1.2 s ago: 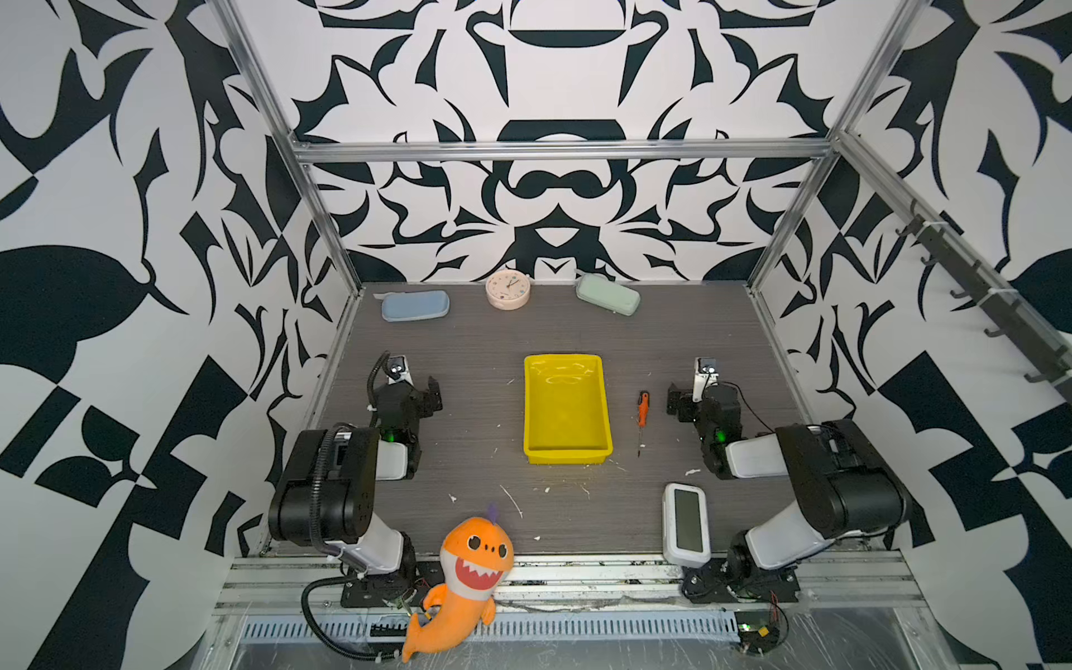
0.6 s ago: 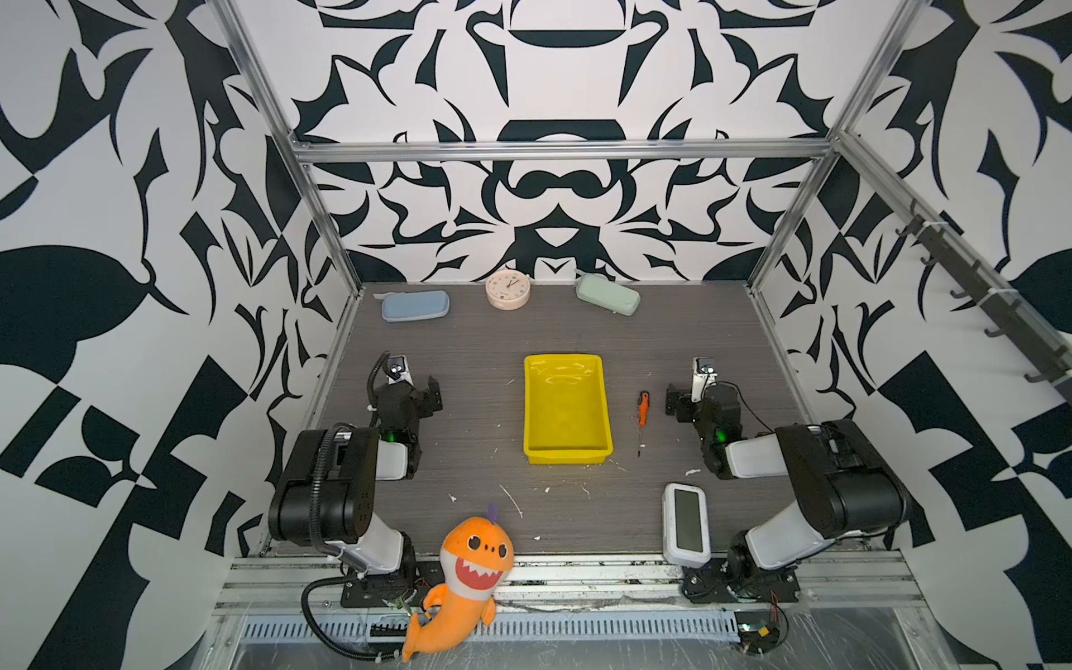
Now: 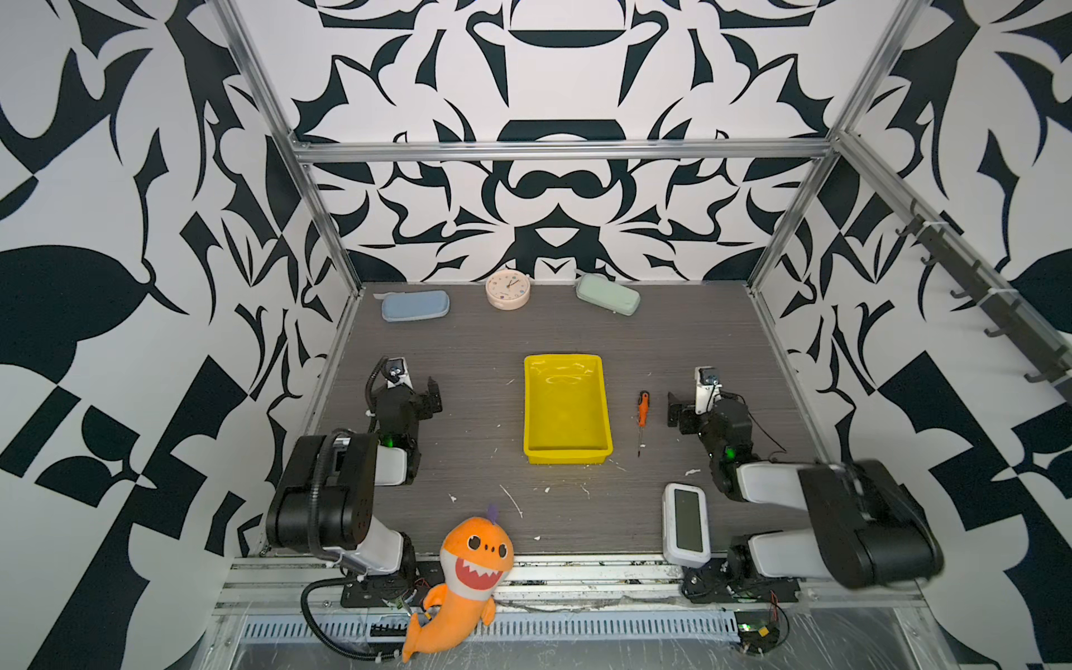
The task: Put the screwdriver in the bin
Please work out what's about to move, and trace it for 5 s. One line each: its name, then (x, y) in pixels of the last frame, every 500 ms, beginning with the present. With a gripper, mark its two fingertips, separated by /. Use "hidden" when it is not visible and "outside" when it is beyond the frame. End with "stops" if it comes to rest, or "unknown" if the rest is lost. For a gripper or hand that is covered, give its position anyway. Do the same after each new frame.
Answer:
orange-handled screwdriver: (643, 417) (643, 417) (643, 417) (643, 417) (643, 417) (646, 418) (659, 424) (605, 411) (553, 405) (546, 409) (546, 412)
left gripper: (387, 362)/(404, 358) (370, 373)/(388, 367) (371, 406)/(390, 401) (391, 440)/(410, 437) (399, 442)/(418, 439) (387, 414)/(407, 410) (399, 418)/(419, 417) (413, 432)/(433, 432) stops
right gripper: (699, 368)/(717, 370) (715, 349)/(737, 352) (701, 366)/(721, 368) (667, 378)/(685, 381) (638, 399)/(655, 401) (641, 408)/(654, 410) (654, 414)/(666, 415) (600, 401)/(611, 403) (548, 395)/(559, 397) (552, 388)/(565, 390) (592, 348)/(610, 351)

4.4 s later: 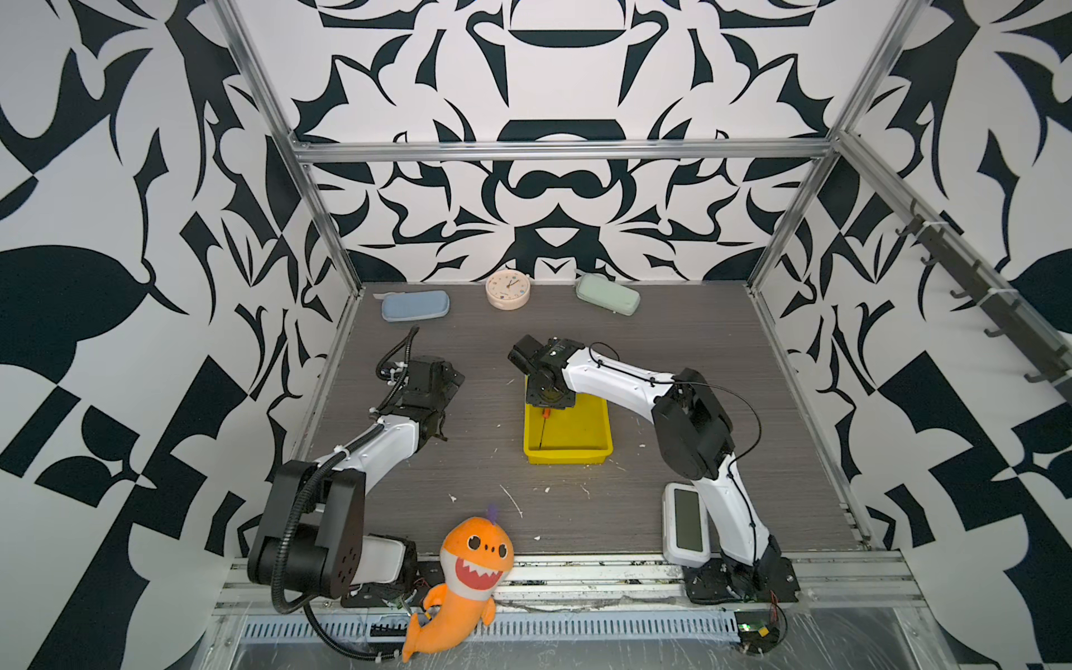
left gripper: (420, 430)/(440, 430) (420, 429)/(440, 429) (419, 427)/(439, 427) (421, 425)/(441, 425) (422, 425)/(443, 425) (425, 422)/(445, 422) (426, 415)/(447, 415) (419, 406)/(439, 406) (404, 391)/(423, 389) (387, 371)/(403, 364) (373, 372)/(389, 365)
right gripper: (541, 399)/(553, 400) (582, 359)/(598, 361) (622, 319)/(644, 322) (666, 331)/(684, 330) (703, 356)/(720, 356) stops

